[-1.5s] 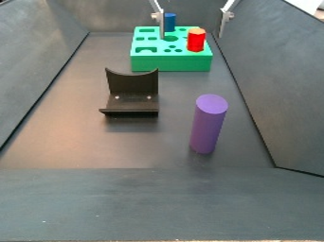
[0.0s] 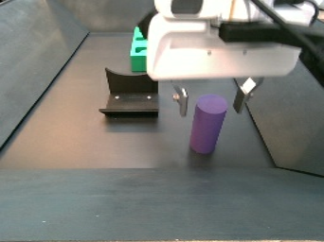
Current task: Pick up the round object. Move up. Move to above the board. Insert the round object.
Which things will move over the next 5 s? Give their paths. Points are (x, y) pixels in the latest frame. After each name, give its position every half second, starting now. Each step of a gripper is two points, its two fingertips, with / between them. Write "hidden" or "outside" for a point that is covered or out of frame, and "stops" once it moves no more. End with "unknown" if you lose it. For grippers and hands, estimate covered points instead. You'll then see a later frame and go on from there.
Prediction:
purple cylinder: (208, 124) (210, 124) (209, 125) (213, 121) (217, 103) (215, 79) (215, 47) (217, 10) hidden hidden hidden
gripper: (186, 113)/(233, 110) (201, 118)/(221, 117) (200, 119)/(220, 118) (205, 119)/(225, 117) (207, 98)/(229, 97) (204, 73)/(228, 73) (204, 35)/(230, 36) outside outside outside outside

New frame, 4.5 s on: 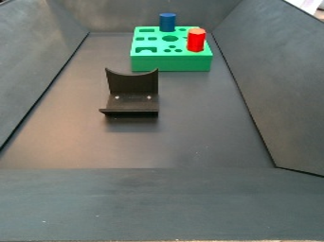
purple cylinder: hidden hidden hidden hidden hidden hidden (179, 1) (177, 3) (177, 6) (175, 12) (175, 18)
gripper: outside outside outside outside outside outside outside outside outside (169, 2)/(182, 4) (164, 11)/(176, 13)

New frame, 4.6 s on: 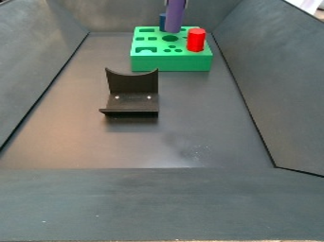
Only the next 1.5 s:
purple cylinder: (175, 14) (175, 19) (175, 24) (176, 28)
gripper: (169, 4)/(181, 5) (163, 13)/(175, 15) (169, 17)/(181, 19) (169, 23)/(181, 25)

